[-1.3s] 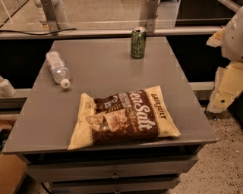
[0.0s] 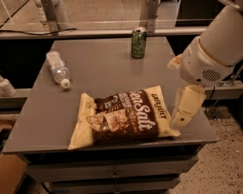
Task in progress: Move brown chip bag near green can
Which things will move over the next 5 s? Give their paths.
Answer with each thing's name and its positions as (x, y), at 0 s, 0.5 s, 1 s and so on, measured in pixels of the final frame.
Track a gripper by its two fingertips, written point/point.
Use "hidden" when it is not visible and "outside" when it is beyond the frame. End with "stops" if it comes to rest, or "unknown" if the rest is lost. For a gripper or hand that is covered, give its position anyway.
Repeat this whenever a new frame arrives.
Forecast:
brown chip bag: (123, 118) (123, 118) (123, 118) (123, 117) (125, 116) (137, 105) (152, 84) (152, 84) (155, 80) (158, 74) (156, 66)
robot gripper: (174, 126)/(169, 66) (158, 137)/(155, 76) (146, 144)/(147, 84) (139, 138)/(142, 95) (138, 132)/(141, 99) (151, 110)/(156, 90) (163, 88)/(170, 68) (163, 87)/(170, 67) (166, 82)/(172, 64) (168, 75)/(172, 58) (168, 67)/(172, 50)

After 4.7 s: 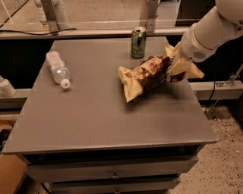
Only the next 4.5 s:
brown chip bag: (157, 72) (156, 63) (156, 59) (156, 57) (154, 57) stops
robot gripper: (167, 72)/(171, 55) (168, 63)/(171, 47) (167, 59)/(170, 43) (166, 58)/(170, 42) (164, 60)/(168, 43) (162, 63)/(164, 41) (165, 70)/(164, 35) (169, 74)/(169, 29) (172, 75)/(175, 29) (176, 82)/(184, 32)

